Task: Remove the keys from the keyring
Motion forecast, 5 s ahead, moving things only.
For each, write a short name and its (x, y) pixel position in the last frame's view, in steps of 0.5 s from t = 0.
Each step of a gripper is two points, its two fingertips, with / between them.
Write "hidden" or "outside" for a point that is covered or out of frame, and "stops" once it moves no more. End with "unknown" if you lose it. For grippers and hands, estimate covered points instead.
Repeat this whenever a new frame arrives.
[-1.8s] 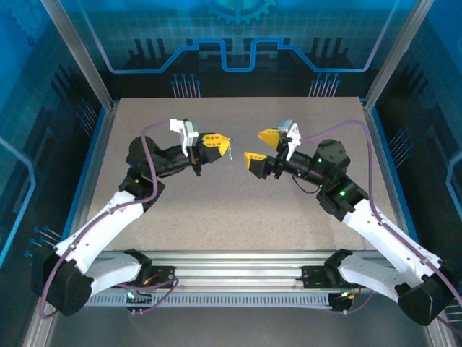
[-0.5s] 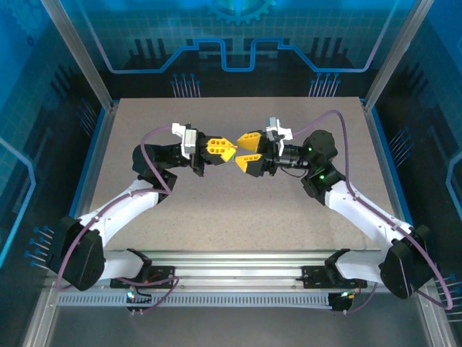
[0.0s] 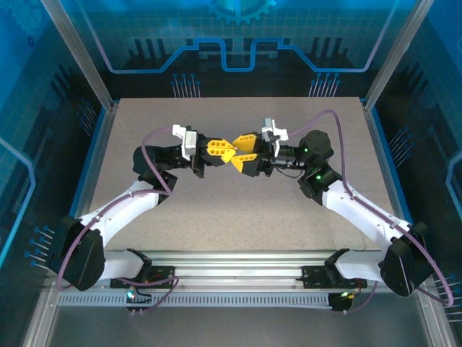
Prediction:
robot's right gripper: (233, 159)/(233, 146) (233, 157)/(234, 145) (234, 161)/(235, 147) (235, 158)/(235, 149) (234, 161)/(234, 149) (232, 157)/(232, 150) (238, 153)/(238, 150) (236, 153)/(237, 150) (233, 155)/(234, 151) (232, 152)/(232, 146) (237, 158)/(241, 141)

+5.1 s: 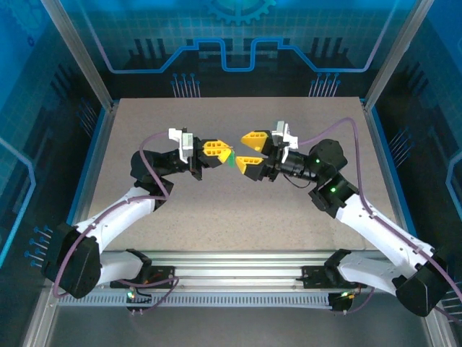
robot's right gripper: (238, 158)/(242, 141) (234, 163)/(237, 148) (230, 162)/(233, 150) (231, 158)/(231, 155) (229, 160)/(231, 149) (227, 157)/(228, 152) (232, 157)/(232, 155) (234, 156)/(235, 153) (233, 154)/(234, 151) (230, 156)/(233, 149) (229, 156)/(230, 154)

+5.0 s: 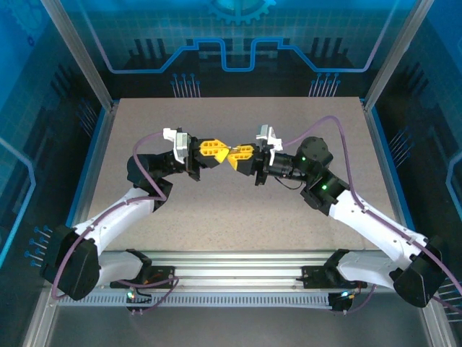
green-headed key: (227, 155) (230, 155) (229, 159) (229, 163) (228, 161) (224, 153) (224, 154) (223, 154) (227, 157) (228, 162) (230, 165)
metal keyring: (232, 148) (233, 150) (231, 156) (230, 158) (229, 156) (225, 148) (227, 151) (228, 149) (232, 151) (234, 155) (233, 160)
robot's left gripper: (228, 148)/(228, 148) (228, 151)/(228, 151) (226, 157)/(226, 157) (227, 159)/(227, 160) (227, 158)/(227, 158) (224, 150)/(224, 150) (224, 156)/(224, 156) (225, 160)/(225, 160) (233, 172)/(233, 175) (223, 161)/(231, 177) (230, 158)/(237, 176)
robot's right gripper: (229, 156)/(230, 154) (233, 156)/(233, 155) (232, 158)/(232, 157) (234, 160)/(234, 159) (233, 157)/(233, 156) (226, 148)/(226, 148) (228, 152)/(229, 151) (229, 154)/(229, 154) (233, 154)/(234, 154) (237, 156)/(238, 156) (233, 167)/(234, 167)

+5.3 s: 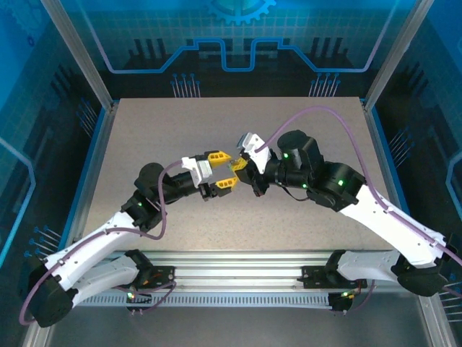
robot's left gripper: (231, 158)/(238, 176) (237, 170)/(238, 174) (234, 169)/(234, 171) (232, 163)/(233, 171) (232, 160)/(234, 175) (235, 160)/(239, 177) (239, 162)/(241, 175) (240, 172)/(241, 172) (239, 171)/(239, 172) stops
robot's right gripper: (234, 169)/(234, 168) (235, 171)/(236, 170) (238, 168)/(239, 167) (241, 168)/(241, 167) (239, 166)/(240, 165) (236, 170)/(236, 170) (235, 171)/(236, 171) (237, 172)/(237, 172) (241, 172)/(241, 171) stops

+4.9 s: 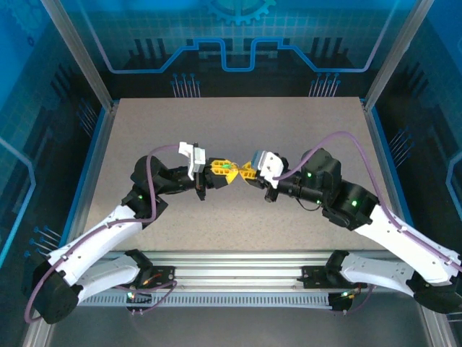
green-headed key: (229, 167) (228, 166) (228, 163) (228, 163) (230, 168) (232, 173) (234, 175) (238, 170) (238, 170) stops
robot's left gripper: (237, 168)/(237, 169) (237, 169)/(237, 169) (237, 165)/(237, 166) (235, 165)/(235, 165) (229, 160)/(232, 175) (234, 162)/(238, 182) (242, 162)/(245, 180) (242, 171)/(242, 171) (241, 168)/(243, 174) (242, 159)/(245, 176) (243, 163)/(245, 179)

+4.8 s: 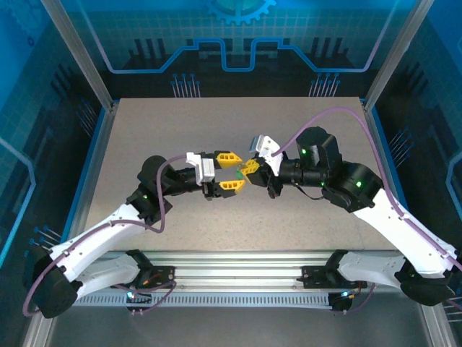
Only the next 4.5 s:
metal keyring: (242, 166) (243, 166) (243, 157) (238, 162) (236, 166) (238, 168) (239, 170) (243, 174) (244, 176) (244, 181)
robot's left gripper: (242, 161)/(245, 180) (244, 161)/(247, 178) (243, 158)/(247, 175) (240, 164)/(244, 180) (241, 165)/(244, 175) (243, 172)/(243, 173) (239, 174)/(240, 174) (242, 177)/(242, 178) (243, 179)/(243, 179) (243, 182)/(243, 183)
robot's right gripper: (243, 171)/(243, 170) (244, 170)/(244, 170) (245, 163)/(245, 163) (237, 171)/(237, 171) (235, 174)/(235, 173) (238, 172)/(238, 172) (243, 173)/(243, 173) (249, 177)/(249, 176) (249, 178)/(250, 177) (247, 181)/(248, 181)

